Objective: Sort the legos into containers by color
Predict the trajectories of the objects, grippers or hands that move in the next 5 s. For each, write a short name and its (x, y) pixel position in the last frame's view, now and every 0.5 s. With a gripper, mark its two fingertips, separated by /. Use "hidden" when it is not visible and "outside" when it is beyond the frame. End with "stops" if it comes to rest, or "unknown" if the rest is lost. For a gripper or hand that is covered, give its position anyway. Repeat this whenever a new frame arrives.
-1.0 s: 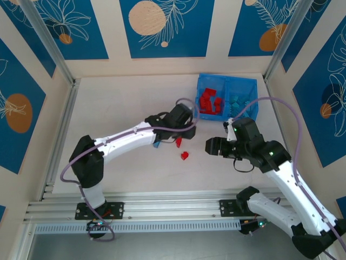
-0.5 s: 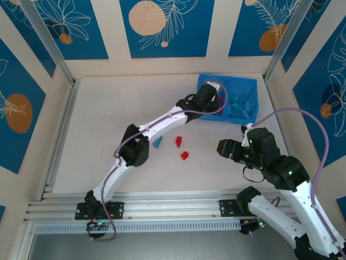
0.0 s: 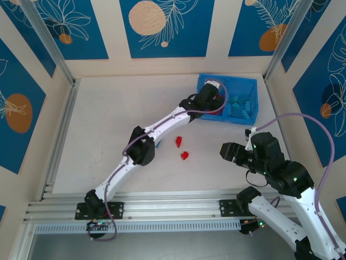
small red lego piece: (184, 155) (184, 155) (184, 155) (185, 155) (191, 154) hidden (209, 92) (205, 99) stops
robot's left gripper: (211, 98)/(221, 101) (183, 90)/(194, 97) (155, 134)/(162, 157) (155, 152)/(154, 176) (155, 153)/(154, 177) (155, 150)/(156, 173) (151, 144)/(154, 167) (146, 132)/(158, 153) (143, 128)/(160, 132) (150, 136)/(161, 137) (156, 139)/(160, 139)
robot's right gripper: (222, 148)/(235, 151) (214, 151)/(226, 155) (189, 154)/(202, 160) (181, 154)/(193, 161) (187, 154)/(191, 156) (208, 123)/(213, 125) (212, 86)/(216, 88) (212, 88)/(220, 92) (203, 127)/(214, 130) (199, 145)/(210, 147) (199, 144)/(210, 148)

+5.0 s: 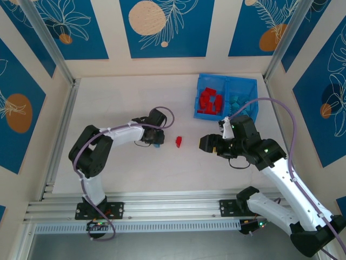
red sloped lego brick: (178, 142) (178, 142) (178, 142) (178, 142) (178, 142) (180, 140) (183, 135) (186, 129) (193, 119) (207, 103) (212, 96)
blue lego brick: (157, 141) (213, 99) hidden hidden hidden (238, 107) (238, 107) (238, 107) (238, 107) hidden hidden
robot's left gripper: (156, 139)/(160, 140) (209, 103)/(213, 104) (234, 100)/(237, 102) (231, 90)/(241, 96) (212, 84)/(224, 93) (154, 124)/(163, 144) (138, 150)/(145, 173) (140, 151)/(147, 174) (140, 149)/(147, 171) (137, 146)/(145, 168) (116, 137)/(135, 149)
robot's right gripper: (199, 144)/(210, 148) (220, 134)/(231, 140) (234, 140)/(244, 148) (235, 143)/(246, 152) (230, 145)/(241, 153) (193, 141)/(206, 145) (173, 134)/(185, 137) (179, 140)/(183, 141) (200, 103)/(204, 104) (212, 87)/(216, 88) (213, 90)/(221, 92)

